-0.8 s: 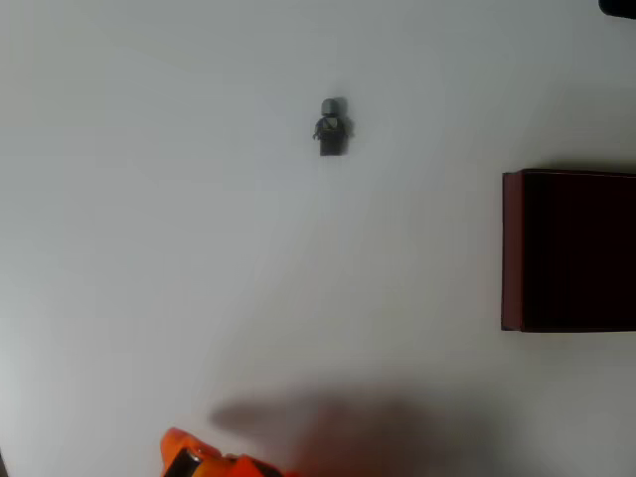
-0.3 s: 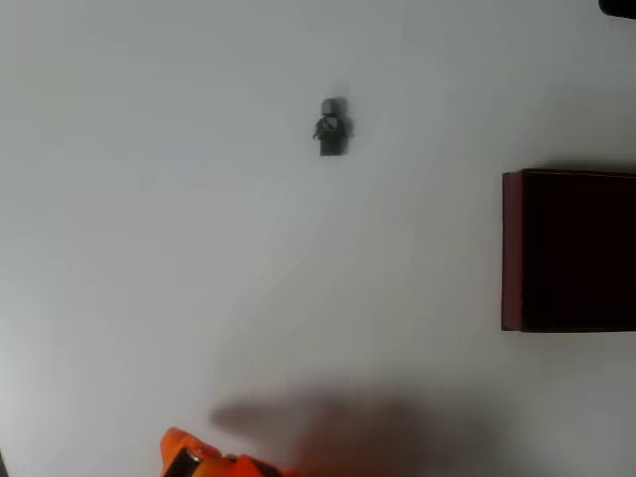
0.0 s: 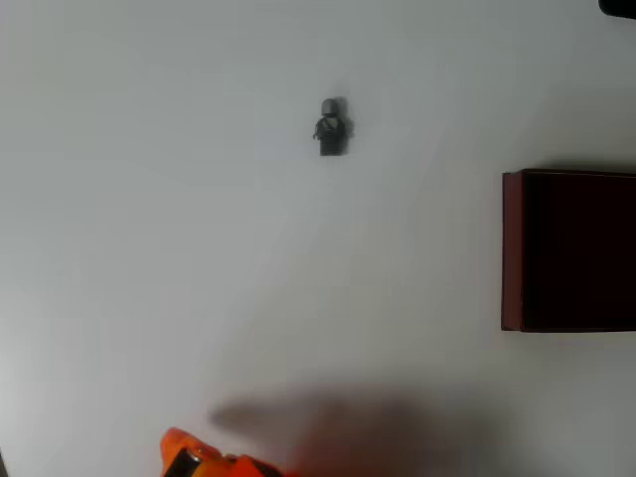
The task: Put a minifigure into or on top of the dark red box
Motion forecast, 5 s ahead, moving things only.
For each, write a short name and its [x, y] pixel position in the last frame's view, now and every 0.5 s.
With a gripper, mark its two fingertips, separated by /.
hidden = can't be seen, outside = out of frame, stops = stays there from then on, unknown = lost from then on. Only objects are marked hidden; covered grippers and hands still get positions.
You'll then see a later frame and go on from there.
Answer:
gripper: [178, 433]/[178, 433] [178, 433]/[178, 433] [215, 389]/[215, 389] [179, 343]/[210, 321] [217, 282]/[268, 271] [275, 203]/[323, 194] [295, 177]/[341, 168] [299, 159]/[344, 152] [306, 165]/[350, 160] [310, 152]/[352, 148] [317, 148]/[341, 146]

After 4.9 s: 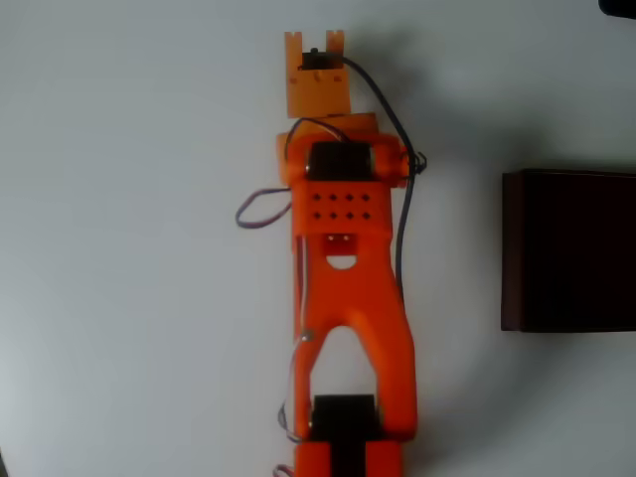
gripper: [317, 148]/[347, 145] [317, 147]/[328, 146] [383, 178]/[394, 173] [531, 273]/[543, 270] [541, 271]/[556, 267] [504, 273]/[535, 255] [194, 321]/[194, 321] [164, 404]/[164, 404] [174, 434]/[174, 434] [168, 448]/[167, 447] [168, 448]/[168, 447]

